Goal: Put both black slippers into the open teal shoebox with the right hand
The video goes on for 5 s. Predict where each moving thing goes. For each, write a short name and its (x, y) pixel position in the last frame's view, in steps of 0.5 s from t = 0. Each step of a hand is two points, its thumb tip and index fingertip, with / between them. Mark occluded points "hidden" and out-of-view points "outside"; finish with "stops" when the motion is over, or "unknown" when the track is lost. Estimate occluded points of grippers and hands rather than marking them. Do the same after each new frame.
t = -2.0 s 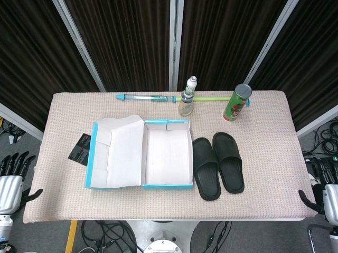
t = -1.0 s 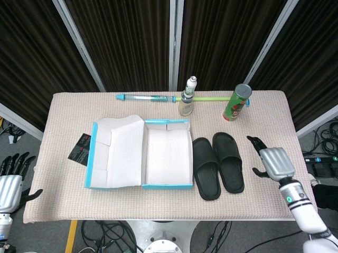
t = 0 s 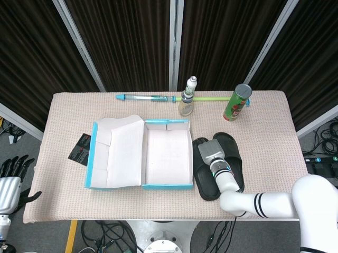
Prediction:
black slipper: (206, 168) (206, 168) (206, 167) (206, 161) (200, 160) (177, 151) (153, 145) (147, 148) (148, 150) (151, 151) (153, 152)
right hand: (205, 162)/(198, 141) (202, 163)/(198, 146) (202, 161)/(197, 144) (208, 156)/(200, 137) (207, 155)/(194, 135) (186, 146)/(173, 124) (161, 140)/(150, 120) (155, 145)/(144, 124) (155, 148)/(147, 127) (157, 150)/(150, 130) (160, 152)/(151, 131)

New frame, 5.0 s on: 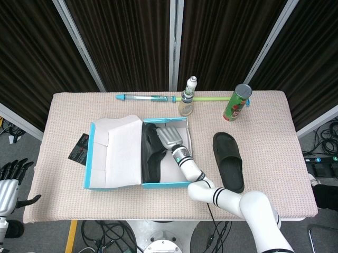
black slipper: (229, 162) (229, 162) (229, 162) (229, 162) (229, 162) (229, 162) (229, 162) (229, 158) (217, 148) (184, 140) (171, 142)
right hand: (160, 152)/(151, 131) (163, 152)/(151, 122) (167, 147)/(157, 116) (217, 151)/(210, 118) (237, 166)/(229, 137) (225, 159)/(217, 139) (220, 157)/(213, 140) (222, 153)/(216, 134) (223, 145)/(213, 126) (190, 136)/(184, 114) (177, 137)/(171, 119)

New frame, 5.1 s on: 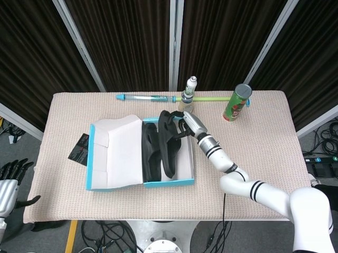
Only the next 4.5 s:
black slipper: (169, 143) (171, 148) (173, 152) stops
left hand: (40, 196)/(33, 162) (42, 196)/(35, 162) (42, 195)/(36, 162) (42, 195)/(36, 162) (42, 195)/(35, 162) (42, 195)/(36, 162) (42, 196)/(36, 162) (42, 195)/(36, 162) (43, 193)/(37, 160) (43, 190)/(35, 157)
right hand: (175, 137)/(168, 120) (176, 144)/(168, 125) (179, 150)/(171, 123) (184, 151)/(174, 119) (185, 152)/(174, 126) (183, 155)/(172, 136) (181, 157)/(171, 140) (188, 153)/(178, 135) (227, 145)/(222, 126) (285, 175)/(291, 147)

